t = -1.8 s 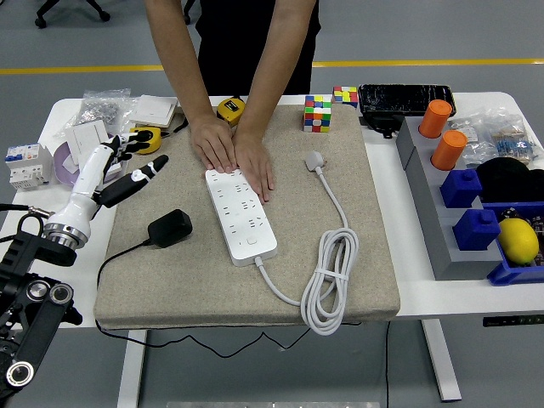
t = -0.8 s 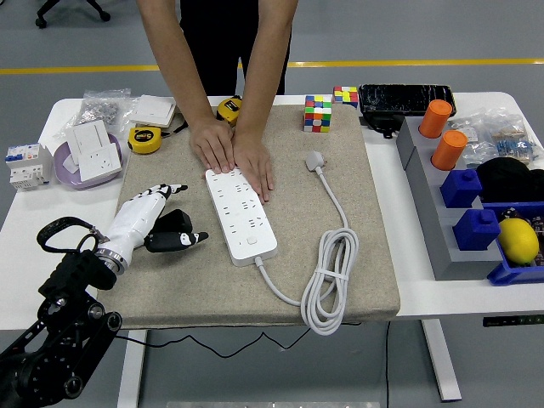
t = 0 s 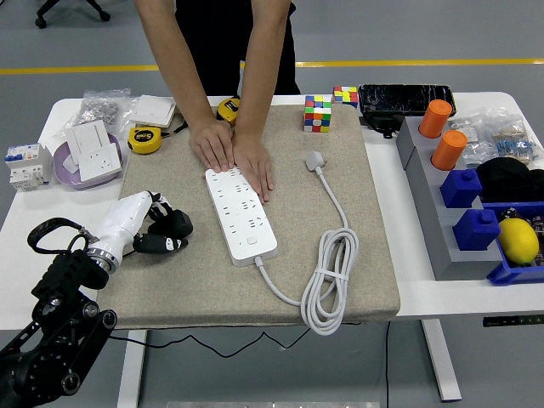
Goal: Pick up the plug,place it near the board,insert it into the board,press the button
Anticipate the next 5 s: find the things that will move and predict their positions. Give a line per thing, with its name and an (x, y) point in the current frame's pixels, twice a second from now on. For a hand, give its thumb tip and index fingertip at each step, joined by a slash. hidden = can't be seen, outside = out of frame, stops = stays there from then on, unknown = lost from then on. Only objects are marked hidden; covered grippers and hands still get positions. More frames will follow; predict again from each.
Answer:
black power adapter plug: (170, 228) (188, 214) (210, 209) stops
white and black robot hand: (186, 243)/(174, 213) (203, 230)/(191, 198) (224, 226)/(213, 191) (222, 224)/(212, 190) (222, 223)/(212, 189) (223, 224)/(212, 190) (225, 225)/(213, 192) (225, 225)/(217, 190) (225, 224)/(221, 183) (226, 223)/(220, 173) (226, 207)/(218, 169)

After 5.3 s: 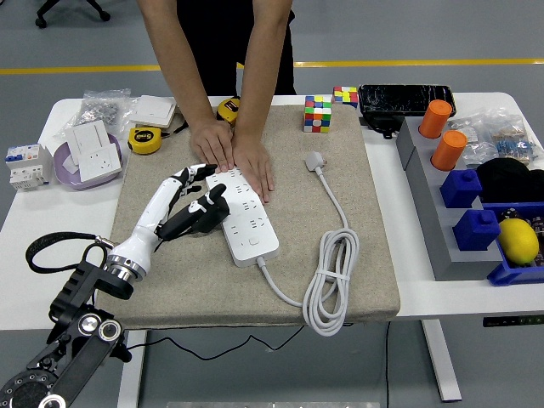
white and black robot hand: (224, 187)/(216, 167) (231, 214)/(218, 198) (239, 217)/(230, 197) (254, 226)/(242, 200) (268, 238)/(253, 205) (277, 238)/(262, 201) (293, 241)/(277, 195) (278, 262)/(275, 223) (248, 265)/(263, 239) (244, 268)/(260, 241) (243, 266)/(258, 241)

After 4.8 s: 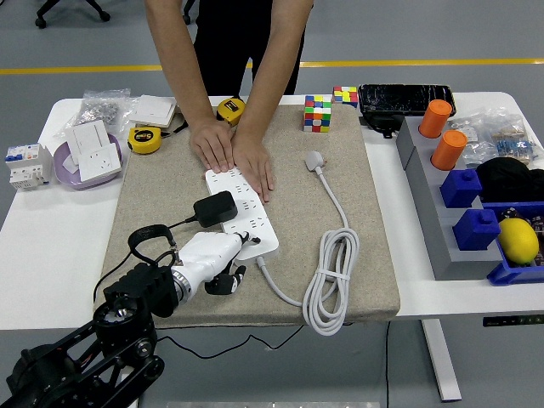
white and black robot hand: (244, 268)/(259, 241) (242, 264)/(256, 241) (240, 266)/(256, 241) (242, 233)/(255, 205) (231, 204)/(212, 163) (232, 217)/(205, 161) (241, 261)/(239, 211) (236, 267)/(249, 238) (238, 273)/(251, 242) stops

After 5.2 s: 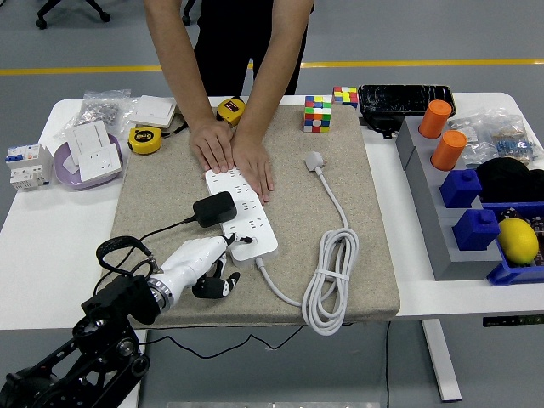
white and black robot hand: (238, 275)/(252, 241) (252, 229)/(260, 192) (157, 143)/(152, 111) (20, 103)/(67, 99) (11, 107)/(59, 105) (46, 128)/(72, 116) (96, 160)/(92, 123) (175, 187)/(145, 136) (232, 218)/(213, 164) (232, 227)/(214, 183) (226, 223)/(207, 196)
human hand on the left: (230, 153)/(232, 168) (230, 153)/(232, 168) (242, 178)/(243, 201) (248, 192)/(241, 213) (248, 192)/(240, 213) (248, 192)/(241, 214) (242, 178)/(240, 198) (230, 150)/(231, 165) stops

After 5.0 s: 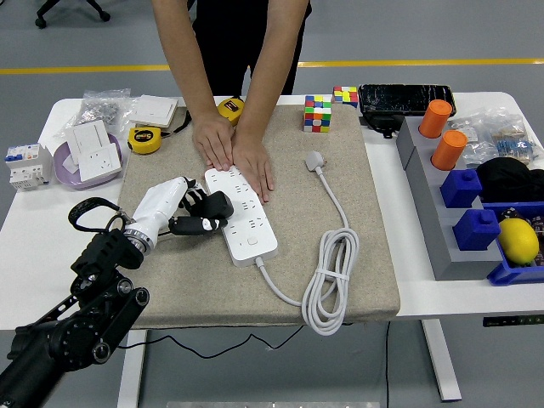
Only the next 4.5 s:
black power adapter plug: (211, 210) (212, 209) (211, 200) (164, 180) (173, 208) (169, 216) stops
white and black robot hand: (226, 223)/(207, 196) (227, 222)/(206, 197) (225, 210)/(202, 190) (180, 190)/(154, 173) (188, 219)/(165, 199) (189, 219)/(167, 181) (137, 130)/(128, 113) (51, 122)/(88, 114) (15, 128)/(75, 123) (20, 130)/(79, 127)
human hand on the left: (230, 150)/(231, 165) (230, 150)/(230, 165) (230, 150)/(230, 165) (230, 150)/(231, 165) (230, 150)/(231, 165) (230, 150)/(231, 165) (231, 144)/(233, 159) (229, 146)/(230, 163) (208, 99)/(211, 114) (178, 31)/(184, 39)
human hand on the right: (235, 164)/(262, 203) (235, 164)/(262, 203) (235, 164)/(262, 203) (235, 164)/(262, 203) (235, 164)/(262, 203) (235, 164)/(261, 202) (236, 158)/(261, 198) (235, 159)/(261, 200) (263, 115)/(281, 140) (304, 49)/(310, 50)

